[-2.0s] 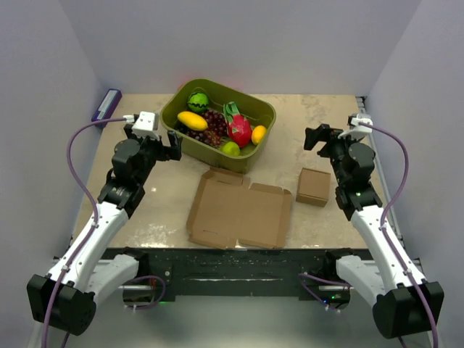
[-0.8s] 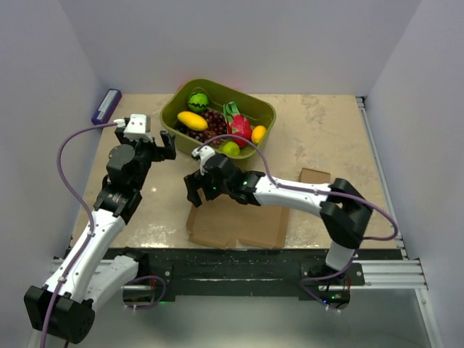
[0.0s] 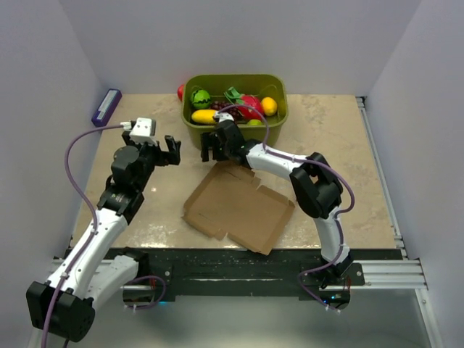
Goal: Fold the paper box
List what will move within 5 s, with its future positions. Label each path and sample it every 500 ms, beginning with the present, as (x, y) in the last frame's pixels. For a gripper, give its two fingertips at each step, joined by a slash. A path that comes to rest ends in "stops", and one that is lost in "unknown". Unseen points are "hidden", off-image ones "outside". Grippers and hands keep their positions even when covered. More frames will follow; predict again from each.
large foldable cardboard box: (239, 208) (239, 212) (239, 216) (239, 220) (240, 221) (241, 223) (237, 218) (227, 206) (229, 199) (232, 193) (232, 192)
robot's left gripper: (152, 138)/(179, 141) (184, 172)/(205, 180) (188, 184)/(205, 192) (204, 198)/(208, 201) (212, 189)/(212, 189) (212, 189)/(212, 189) (212, 187)/(212, 187) (169, 149)/(191, 159) (171, 172)/(190, 177) (177, 172)/(194, 177) (175, 164)/(191, 170)
robot's right gripper: (203, 154)/(224, 152) (203, 146)/(223, 143) (212, 160)/(231, 157) (221, 157)/(242, 154) (240, 156)/(261, 148) (245, 185)/(267, 173) (253, 182)/(253, 182) (255, 175)/(255, 175) (267, 168)/(267, 168) (261, 170)/(261, 170) (264, 172)/(264, 172)

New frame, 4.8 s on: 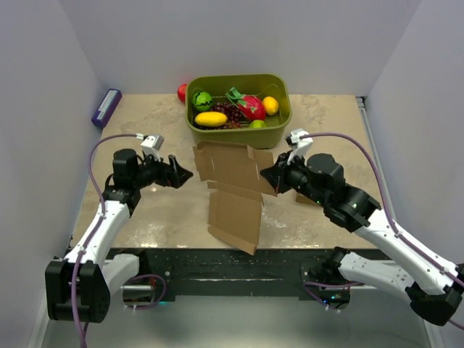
large foldable cardboard box: (234, 191) (229, 192) (224, 193) (220, 195) (221, 194) (227, 193) (232, 196) (236, 200) (238, 202) stops
robot's left gripper: (174, 168)/(191, 173) (180, 164)/(194, 173) (175, 163)/(190, 170) (180, 161)/(190, 166) (183, 168)/(183, 168) (181, 171)/(181, 171) (188, 180)/(188, 180) (192, 181)/(192, 181) (195, 183)/(195, 183) stops
robot's right gripper: (262, 170)/(262, 170) (260, 174)/(260, 174) (250, 170)/(250, 170) (248, 171)/(248, 171) (251, 171)/(251, 171) (249, 174)/(269, 174) (239, 167)/(255, 173) (202, 170)/(220, 171) (193, 177)/(207, 175) (198, 173)/(204, 173) (206, 172)/(208, 171)

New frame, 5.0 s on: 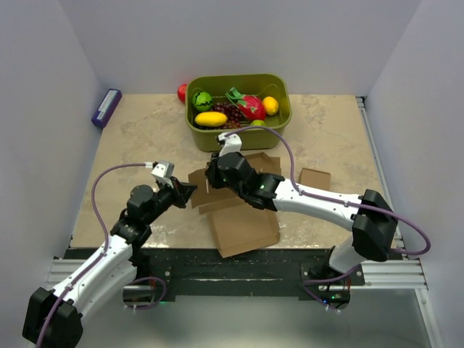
robot's left gripper: (195, 185)/(195, 185) (200, 188)/(200, 188) (201, 187)/(201, 187) (200, 182)/(200, 182) (200, 182)/(200, 182) (200, 183)/(200, 183) (201, 185)/(201, 185) stops
robot's right gripper: (207, 171)/(209, 171) (215, 170)/(221, 167) (220, 166)/(232, 160) (205, 192)/(223, 184) (202, 212)/(220, 204) (207, 209)/(215, 205) (220, 202)/(224, 201) (225, 207)/(229, 205) (217, 189)/(236, 182) (231, 170)/(249, 173) (233, 164)/(246, 174)

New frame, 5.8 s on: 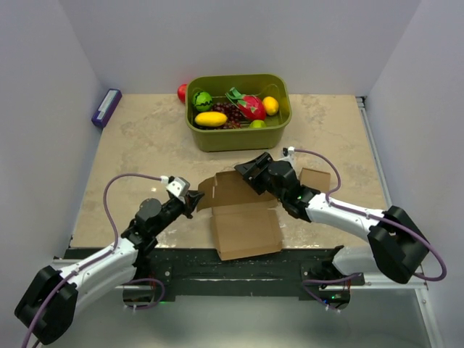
large foldable cardboard box: (243, 212) (243, 213) (245, 214) (249, 214) (254, 213) (257, 212) (259, 213) (261, 213) (263, 214) (265, 215) (267, 215)
robot's left gripper: (203, 192)/(203, 192) (203, 192)/(203, 192) (203, 192)/(203, 192) (194, 187)/(207, 196) (184, 187)/(202, 190) (204, 194)/(216, 201) (211, 195)/(221, 204) (214, 201)/(224, 210) (218, 198)/(227, 206) (220, 198)/(231, 209) (222, 195)/(232, 205)
robot's right gripper: (236, 166)/(244, 176) (237, 170)/(240, 174) (240, 177)/(240, 177) (242, 180)/(242, 180) (243, 180)/(243, 180) (243, 179)/(243, 179) (243, 179)/(243, 179) (247, 182)/(247, 182) (249, 184)/(249, 184) stops

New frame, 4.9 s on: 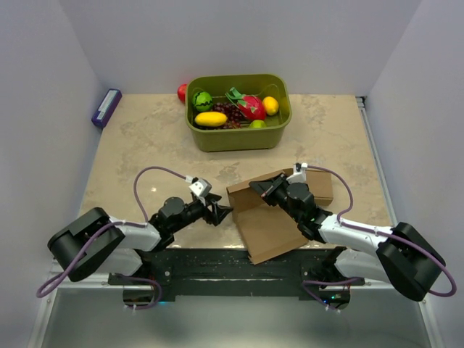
robot's left gripper: (221, 196)/(232, 206) (220, 190)/(232, 198) (220, 189)/(233, 198) (227, 196)/(239, 208) (229, 193)/(241, 201) (229, 191)/(240, 198) (231, 192)/(239, 198) (229, 195)/(242, 202) (224, 197)/(239, 205) (227, 198)/(244, 205) (228, 202)/(244, 209)

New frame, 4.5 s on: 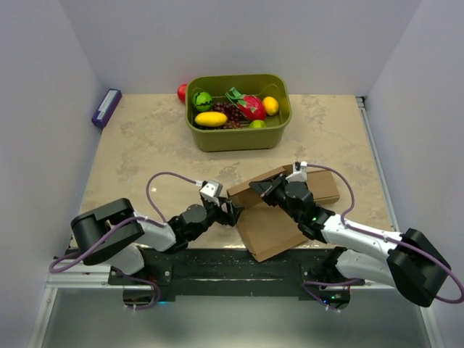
large foldable cardboard box: (267, 212) (267, 214) (267, 215) (257, 209) (252, 205) stops
robot's left gripper: (227, 197)/(243, 205) (228, 201)/(245, 209) (227, 200)/(238, 204) (223, 194)/(223, 194) (215, 187)/(219, 190) (206, 186)/(225, 197) (213, 205)/(222, 209) (225, 215)/(229, 217) (223, 221)/(225, 222) (225, 222)/(227, 223) (223, 213)/(235, 222)
robot's right gripper: (251, 184)/(251, 184) (249, 185)/(249, 185) (251, 185)/(251, 185) (244, 181)/(244, 181) (239, 178)/(239, 178) stops

